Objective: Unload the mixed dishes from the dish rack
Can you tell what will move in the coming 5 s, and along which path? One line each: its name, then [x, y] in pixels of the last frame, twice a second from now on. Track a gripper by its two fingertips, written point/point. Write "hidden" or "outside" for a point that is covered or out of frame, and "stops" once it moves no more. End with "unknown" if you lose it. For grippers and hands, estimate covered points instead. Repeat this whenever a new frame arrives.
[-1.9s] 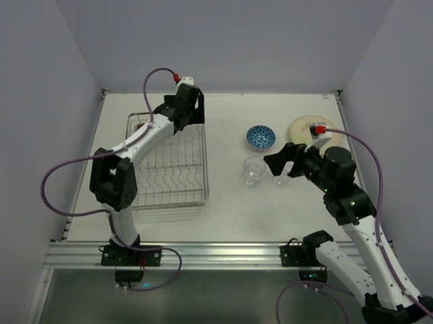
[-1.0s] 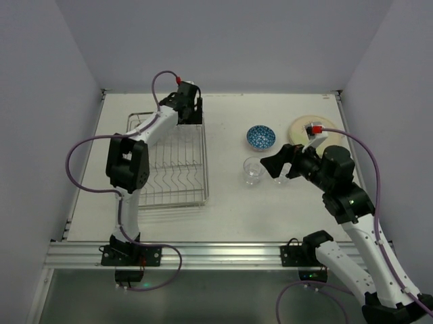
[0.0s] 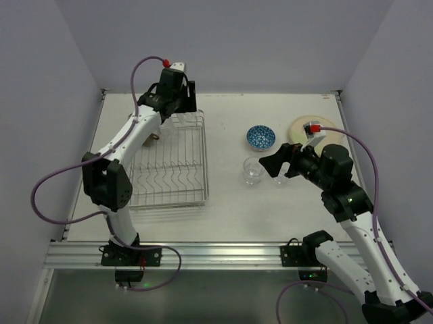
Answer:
clear drinking glass: [185, 115] [206, 119] [221, 135] [222, 140] [226, 138] [282, 139] [324, 162] [317, 171] [314, 171] stops
robot's left gripper: [178, 106]/[195, 105] [193, 106]/[206, 109] [217, 128]/[219, 135] [218, 133]/[219, 141] [212, 127]/[218, 137] [157, 130]/[181, 131] [153, 155]/[177, 159] [153, 157]/[177, 161] [153, 157]/[177, 161] [153, 158]/[177, 162] [146, 140]/[172, 138]
robot's right gripper: [261, 158]/[280, 154] [247, 156]/[256, 148] [239, 152]/[239, 142] [228, 146]/[228, 144] [228, 144]/[228, 144] [278, 123]/[278, 123] [314, 159]/[314, 159] [306, 168]/[307, 168] [305, 166]/[305, 166] [300, 163]/[309, 166] [297, 134]/[318, 141]

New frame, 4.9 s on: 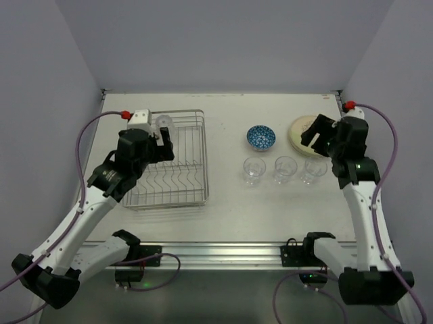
clear drinking glass: [166, 129] [166, 129] [166, 129] [166, 129] [168, 127] [180, 114] [206, 123] [218, 134] [243, 130] [285, 123] [335, 154]
robot's left gripper: [146, 147]/[171, 145] [148, 120]/[173, 115] [153, 117]/[175, 113] [155, 123]/[176, 122] [160, 124]/[176, 124] [166, 109]/[182, 108] [200, 115]/[205, 118] [213, 132]/[214, 134] [212, 130]/[215, 133] [163, 127]/[185, 128] [148, 161]/[173, 163]
robot's right gripper: [303, 134]/[321, 142] [279, 142]/[296, 144] [275, 149]/[290, 150] [274, 150]/[288, 150] [274, 150]/[288, 150] [273, 149]/[286, 149] [242, 150]/[247, 146] [223, 139]/[225, 136] [224, 136]/[224, 136] [283, 120]/[283, 120] [345, 149]/[345, 149]

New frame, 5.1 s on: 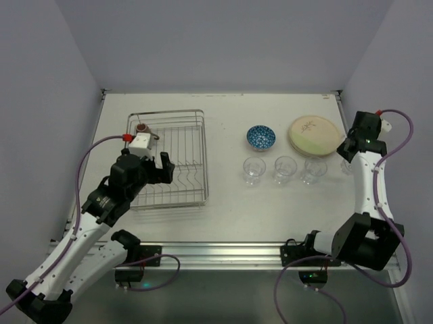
clear drinking glass: [350, 163] [345, 170] [341, 172] [342, 170] [342, 169] [342, 169] hidden hidden hidden hidden hidden
robot's left gripper: [149, 162]/[173, 165] [152, 164]/[176, 167] [153, 164]/[177, 168] [153, 164]/[177, 168] [152, 165]/[177, 168] [141, 145]/[168, 142] [136, 127]/[158, 116] [137, 134]/[154, 120] [136, 139]/[150, 124] [138, 141]/[150, 128] [140, 140]/[148, 131]
robot's right gripper: [347, 155]/[347, 155] [341, 161]/[341, 161] [336, 164]/[336, 164] [336, 161]/[338, 162] [335, 151]/[346, 161] [305, 122]/[328, 133] [270, 148]/[289, 152] [268, 149]/[285, 151] [266, 151]/[284, 153] stops

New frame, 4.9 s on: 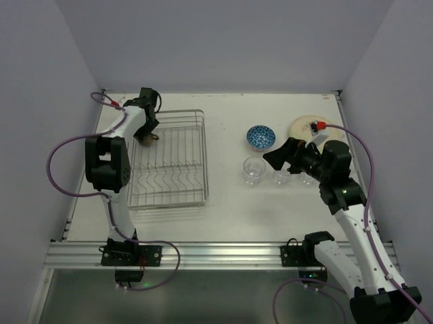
brown striped mug: [145, 134] [145, 134] [159, 117] [189, 134] [209, 156] [212, 158] [214, 160] [238, 162] [263, 181] [272, 193] [271, 194]
robot's left gripper: [140, 140]/[149, 130] [139, 140]/[148, 130] [145, 121]/[155, 110] [198, 131]/[205, 139] [212, 149]/[213, 165] [215, 152]/[216, 168] [209, 143]/[215, 167] [146, 125]/[170, 127] [120, 144]/[150, 143] [124, 148]/[153, 147] [121, 149]/[150, 148]
robot's right gripper: [265, 154]/[282, 156] [265, 154]/[282, 155] [260, 153]/[274, 152] [247, 149]/[243, 148] [233, 155]/[227, 155] [219, 161]/[217, 161] [216, 160]/[216, 160] [233, 151]/[234, 151] [260, 182]/[260, 182] [262, 195]/[263, 195] [259, 196]/[266, 195]

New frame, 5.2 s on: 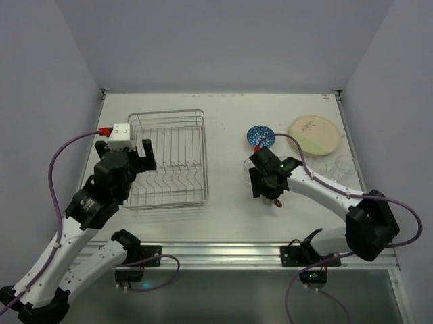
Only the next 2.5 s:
robot's left gripper: [122, 150]/[151, 149] [117, 155]/[145, 151] [87, 154]/[117, 144] [79, 167]/[110, 159] [84, 167]/[115, 161] [90, 163]/[121, 157]
robot's right gripper: [256, 195]/[269, 194] [271, 160]/[296, 163] [314, 163]/[343, 170] [333, 176]/[362, 183] [330, 177]/[359, 184] [328, 177]/[356, 184]

